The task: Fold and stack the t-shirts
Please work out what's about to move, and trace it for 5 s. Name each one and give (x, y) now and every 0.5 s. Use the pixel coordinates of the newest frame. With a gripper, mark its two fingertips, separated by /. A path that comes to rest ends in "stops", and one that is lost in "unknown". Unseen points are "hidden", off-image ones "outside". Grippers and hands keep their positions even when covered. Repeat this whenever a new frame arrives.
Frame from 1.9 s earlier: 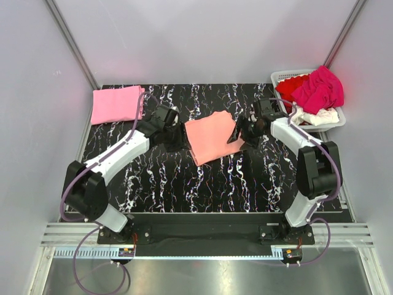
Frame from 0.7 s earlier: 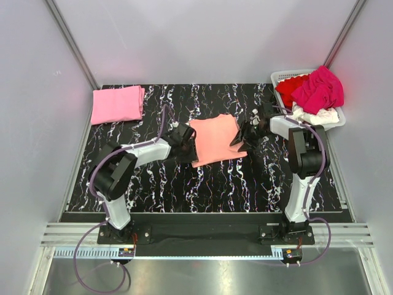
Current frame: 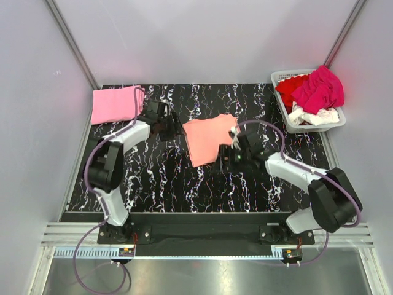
salmon folded t-shirt: (215, 140) (215, 140) (215, 140) (186, 126) (157, 113) (133, 101) (130, 98) (129, 104) stops
robot's left gripper: (174, 138)/(185, 134) (184, 135)/(191, 131) (188, 133)/(188, 133) (167, 118)/(168, 118) (144, 88)/(144, 88) (122, 79)/(123, 78) (117, 73)/(119, 72) (111, 68)/(118, 65) (107, 104)/(119, 97) (104, 107)/(115, 100) (97, 112)/(108, 105)

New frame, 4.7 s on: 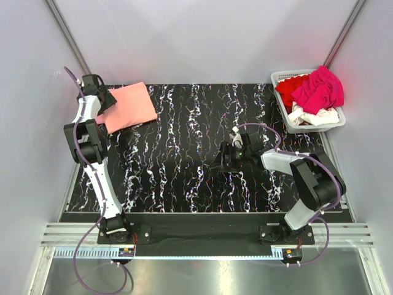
salmon folded t-shirt: (128, 107) (128, 107) (128, 107) (128, 107) (128, 107) (128, 107) (129, 106) (129, 105) (127, 103) (123, 101) (119, 100)
robot's left gripper: (102, 112)/(113, 105) (93, 109)/(105, 101) (91, 110)/(101, 102) (100, 113)/(108, 106) (104, 109)/(107, 107) (106, 107)/(107, 107) (110, 103)/(111, 103) (103, 98)/(104, 98) (107, 90)/(108, 89) (105, 88)/(105, 88) (95, 86)/(96, 86)

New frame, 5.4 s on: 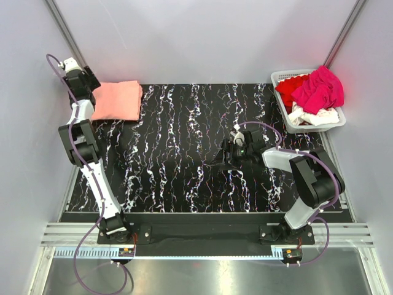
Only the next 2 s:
robot's left gripper: (77, 87)/(92, 80) (81, 104)/(96, 92) (95, 119)/(110, 105) (133, 123)/(154, 118) (137, 151)/(158, 151)

